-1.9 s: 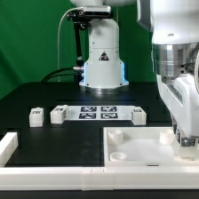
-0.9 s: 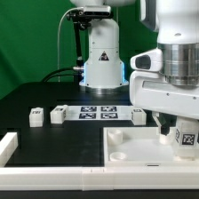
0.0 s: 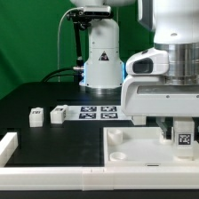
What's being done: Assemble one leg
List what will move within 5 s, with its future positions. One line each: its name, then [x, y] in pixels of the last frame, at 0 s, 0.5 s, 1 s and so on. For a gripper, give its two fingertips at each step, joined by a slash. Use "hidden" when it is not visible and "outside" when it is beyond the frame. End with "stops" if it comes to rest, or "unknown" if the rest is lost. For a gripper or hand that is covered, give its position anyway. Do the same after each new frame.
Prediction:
gripper: [174, 138]/[191, 139] [175, 137]/[191, 140] [179, 136]/[188, 143] [181, 133]/[196, 146] [168, 136]/outside [164, 138]/outside [170, 140]/[193, 140] [176, 138]/[192, 141] [177, 138]/[188, 144] [174, 135]/[196, 146] [163, 137]/outside

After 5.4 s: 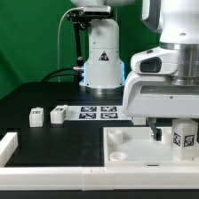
gripper: [161, 140]/outside [169, 141]/[192, 140] [172, 140]/[189, 142] [175, 140]/[188, 145] [177, 137]/[188, 147] [166, 136]/[197, 147] [163, 140]/outside [163, 142]/[197, 139] [173, 142]/[188, 141] [175, 141]/[191, 143] [180, 139]/[192, 145]

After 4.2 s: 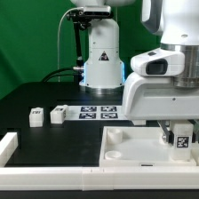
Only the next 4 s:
white table leg with tags: [181, 140] [183, 140] [184, 140] [184, 141] [184, 141] [184, 141] [184, 141] [174, 140] [157, 138]
white square tabletop: [147, 148] [149, 149] [150, 149] [151, 149] [151, 149] [151, 149] [150, 149] [142, 146] [130, 143]
gripper: [172, 142]/[188, 141] [177, 140]/[193, 143] [182, 139]/[191, 145] [177, 136]/outside [169, 138]/outside [165, 142]/outside [174, 142]/[191, 142] [165, 140]/[180, 144] [151, 137]/[164, 144]

